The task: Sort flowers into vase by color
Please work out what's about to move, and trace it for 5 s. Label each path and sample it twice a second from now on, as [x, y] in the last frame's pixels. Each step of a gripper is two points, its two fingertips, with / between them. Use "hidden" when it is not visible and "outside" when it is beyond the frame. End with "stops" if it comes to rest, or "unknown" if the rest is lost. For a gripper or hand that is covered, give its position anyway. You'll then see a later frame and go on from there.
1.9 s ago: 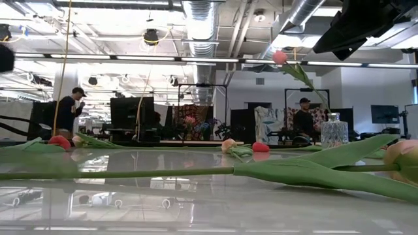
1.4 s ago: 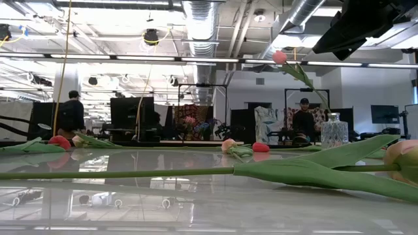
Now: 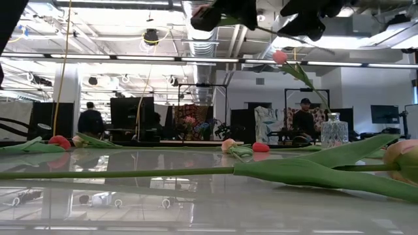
pink tulip with upright leaves: [248, 25] [253, 21] [266, 17] [286, 12] [302, 12] [310, 13] [309, 10] stops
robot's left gripper: [254, 28]/[254, 28] [263, 21]/[263, 21] [267, 21]/[264, 26] outside outside outside [294, 2]/outside outside outside outside outside
robot's right gripper: [282, 15]/[279, 36] [287, 35]/[285, 49] [289, 48]/[289, 48] [301, 39]/[302, 39] [318, 43]/[318, 43] [314, 33]/[314, 34] [301, 21]/[301, 22] stops

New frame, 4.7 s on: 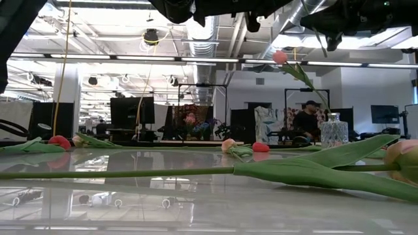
pink tulip with upright leaves: [306, 8] [306, 8] [302, 12] [296, 12] [312, 14] [318, 24] [315, 33] [316, 43] [314, 58] [312, 67] [320, 66]
robot's left gripper: outside outside outside [291, 4]/[291, 4] [316, 13]/[316, 13] [322, 39]/[322, 39] [322, 49]/[322, 49] [321, 50]/[321, 50] [322, 64]/[322, 64] [320, 78]/[321, 77] [317, 102]/[324, 98]
robot's right gripper: [300, 23]/[300, 23] [301, 22]/[300, 24] [302, 19]/[298, 28] [309, 46]/[309, 57] [333, 34]/[336, 43] [350, 35]/[355, 43] stops

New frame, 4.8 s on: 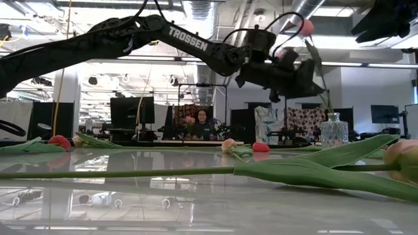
pink tulip with upright leaves: [317, 67] [326, 65] stops
robot's left gripper: [320, 92]/[325, 90] [302, 93]/[307, 89] [243, 84]/[244, 82] [241, 98]/[244, 95] [237, 120]/[241, 119] [233, 104]/[236, 102] [229, 100]/[233, 97] [231, 100]/[233, 97] [231, 98]/[231, 93] [236, 96]/[236, 91] [237, 95]/[237, 91]
robot's right gripper: [351, 34]/[355, 43] [351, 34]/[355, 43] [349, 31]/[353, 41] [346, 27]/[351, 38] [346, 28]/[352, 39] [352, 41]/[365, 45] [327, 63]/[342, 66] [327, 64]/[343, 68] [311, 83]/[323, 89] [302, 117]/[316, 122] [305, 133]/[320, 136]

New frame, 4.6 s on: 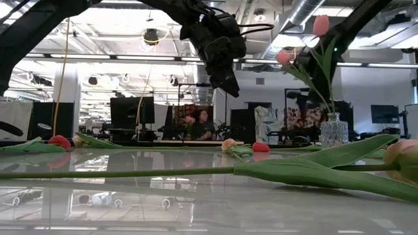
pink tulip with upright leaves: [326, 65] [326, 65] [326, 65] [326, 65] [326, 65] [330, 64] [330, 64] [330, 64] [334, 63] stops
pink tulip with green leaves: [313, 149] [313, 149] [313, 149] [313, 149] [313, 149] [313, 149] [313, 149] [313, 149] [303, 139] [289, 122] [277, 90]
robot's left gripper: [236, 96]/[237, 91] [237, 95]/[238, 90] [238, 95]/[238, 90] [238, 95]/[238, 90] [237, 95]/[237, 90] [237, 95]/[237, 91] [238, 95]/[238, 90] [238, 94]/[239, 88] [238, 94]/[238, 88] [229, 97]/[229, 91] [219, 82]/[217, 73]
robot's right gripper: [303, 123]/[317, 127] [306, 136]/[321, 139] [301, 136]/[316, 139] [303, 138]/[315, 138] [303, 139]/[306, 137] [309, 152]/[309, 149] [298, 149]/[296, 145] [299, 156]/[297, 154] [289, 142]/[289, 142] [274, 122]/[274, 122] [261, 82]/[261, 81]

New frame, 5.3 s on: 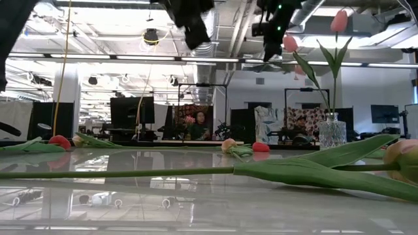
pink tulip with green leaves: [274, 65] [260, 47] [246, 27] [238, 5] hidden hidden hidden hidden hidden hidden hidden
robot's left gripper: [208, 41]/[206, 31] [190, 2]/outside outside outside outside outside outside outside outside outside outside
robot's right gripper: [264, 61]/[264, 61] [253, 39]/[253, 39] [234, 24]/[234, 24] outside outside outside outside outside outside outside outside

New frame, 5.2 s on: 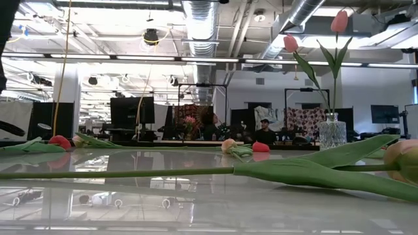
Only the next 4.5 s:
pink tulip with green leaves: hidden hidden [258, 16] [260, 17] [270, 12] [277, 8] [280, 7] [283, 5] stops
robot's left gripper: outside outside outside [265, 6]/[265, 6] outside outside outside outside outside outside

